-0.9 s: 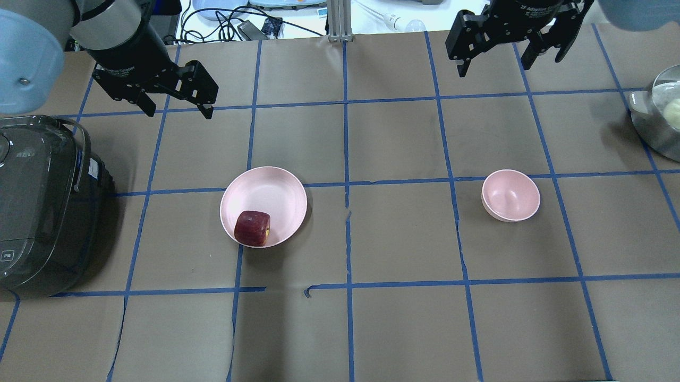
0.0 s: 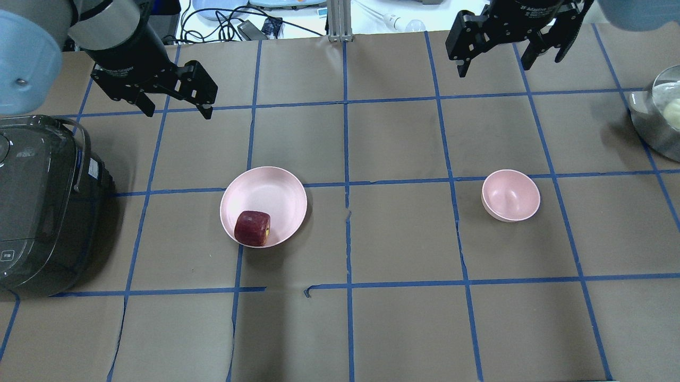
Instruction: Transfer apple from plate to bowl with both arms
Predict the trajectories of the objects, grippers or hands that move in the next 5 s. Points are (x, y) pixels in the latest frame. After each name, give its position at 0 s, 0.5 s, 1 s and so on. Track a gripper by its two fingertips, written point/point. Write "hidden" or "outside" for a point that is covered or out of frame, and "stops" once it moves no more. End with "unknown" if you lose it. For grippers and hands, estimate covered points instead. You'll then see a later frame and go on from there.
dark red apple: (252, 228) (252, 228) (252, 228) (252, 228) (252, 228) (252, 228) (252, 228) (252, 228) (252, 228) (252, 224) (251, 208)
small pink bowl: (511, 195) (511, 195) (511, 195) (511, 195) (511, 195) (511, 195) (511, 195) (511, 195) (511, 195) (513, 193) (494, 177)
robot's left gripper: (155, 113)/(208, 114) (158, 117)/(211, 119) (159, 117)/(212, 119) (160, 115)/(212, 117) (162, 118)/(214, 120) (164, 121)/(216, 122) (183, 139)/(233, 142) (220, 192)/(262, 192) (235, 222)/(274, 222) (241, 227)/(271, 227) (240, 208)/(268, 208)
robot's right gripper: (463, 71)/(522, 65) (463, 71)/(522, 65) (463, 73)/(521, 67) (462, 81)/(519, 77) (462, 81)/(520, 77) (464, 79)/(522, 75) (471, 85)/(529, 80) (521, 119)/(570, 116) (513, 170)/(552, 167) (523, 190)/(539, 189) (526, 178)/(529, 178)

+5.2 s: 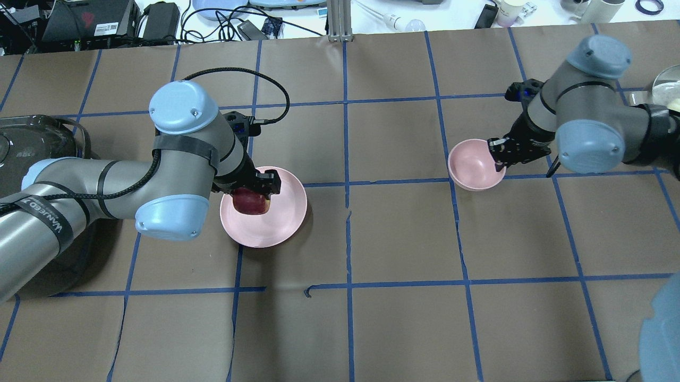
dark red apple: (251, 198) (244, 176) (250, 165) (280, 167) (334, 165) (380, 159) (397, 161) (396, 174) (395, 180) (397, 180) (402, 189)
small pink bowl: (476, 164) (422, 173) (401, 185) stops
robot's left gripper: (239, 197)/(268, 198) (226, 167)/(258, 166) (241, 165)/(273, 162) (259, 169)/(289, 162) (316, 167)/(343, 153) (367, 164)/(393, 147) (388, 159)/(414, 145) (385, 173)/(411, 163) (382, 180)/(409, 169) (374, 167)/(411, 153) (342, 143)/(382, 132)
robot's right gripper: (504, 168)/(506, 168) (431, 181)/(433, 181) (415, 178)/(438, 183) (436, 136)/(484, 141) (455, 100)/(513, 104) (465, 91)/(524, 91) (463, 85)/(521, 85) stops

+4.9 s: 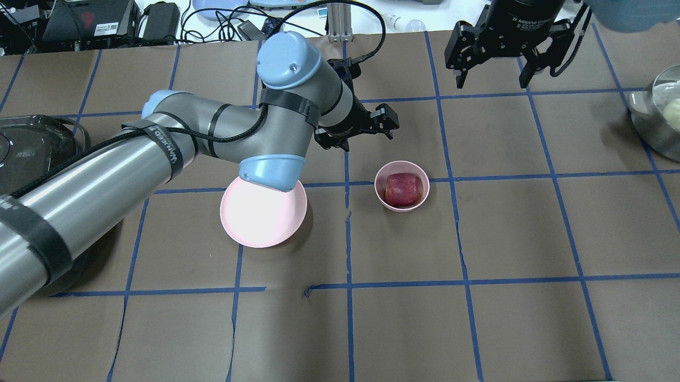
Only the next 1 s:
robot's left gripper: (350, 147)/(390, 135) (271, 123)/(315, 116) (189, 116)/(238, 115)

